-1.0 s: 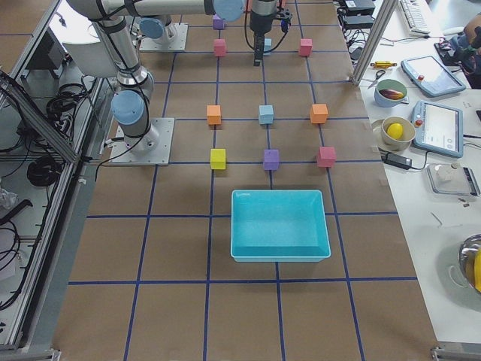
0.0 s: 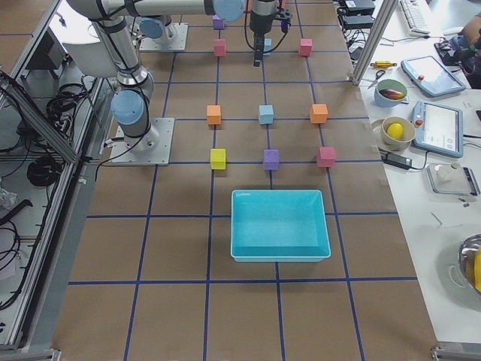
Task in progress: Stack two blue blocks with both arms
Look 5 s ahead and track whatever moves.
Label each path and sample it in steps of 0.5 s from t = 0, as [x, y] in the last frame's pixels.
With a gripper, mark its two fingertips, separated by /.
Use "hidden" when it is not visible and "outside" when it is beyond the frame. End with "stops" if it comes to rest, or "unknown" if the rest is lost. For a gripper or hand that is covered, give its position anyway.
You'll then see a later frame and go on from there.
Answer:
light blue block: [266, 114] [266, 114] [266, 114] [266, 114] [270, 111] [281, 103] [291, 94] [297, 88] [300, 82] [298, 79] [295, 79]
light blue block: [265, 47] hidden hidden hidden [266, 45] [268, 42] [269, 38] [274, 36] [280, 35] [283, 35] hidden
left gripper: [257, 65]/[257, 58] [267, 84]/[267, 75] [276, 102]/[275, 92] [272, 114]/[271, 103] [274, 116]/[273, 106] [285, 107]/[284, 98] [296, 98]/[295, 91] [302, 91]/[300, 84] [305, 85]/[304, 78] [304, 82]/[303, 75] [300, 81]/[299, 73]
right gripper: outside outside [270, 35]/[270, 28] [268, 44]/[268, 37] [267, 48]/[267, 41] [269, 44]/[269, 37] [270, 40]/[270, 34] [275, 38]/[275, 32] [281, 37]/[281, 31] [287, 35]/[287, 29] [291, 35]/[291, 29]

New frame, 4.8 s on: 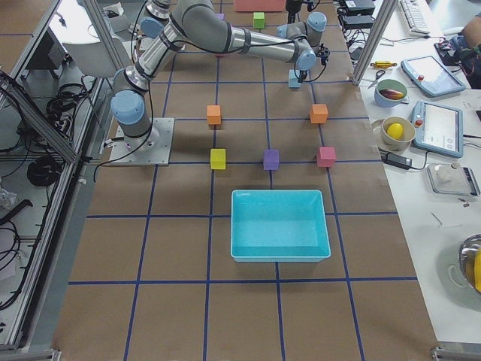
light blue block: hidden hidden [293, 41] [294, 46] [296, 56] [298, 66] stops
left gripper: [300, 82]/[299, 74] [300, 80]/[300, 72] [301, 78]/[301, 69] [292, 76]/[292, 67] [275, 74]/[275, 65] [259, 73]/[259, 64] stops
right gripper: [290, 34]/[290, 28] [292, 38]/[292, 32] [294, 42]/[294, 36] [295, 49]/[295, 43] [297, 59]/[297, 52] [298, 69]/[298, 61] [298, 72]/[298, 63] [297, 63]/[297, 54] [296, 35]/[296, 28] outside outside

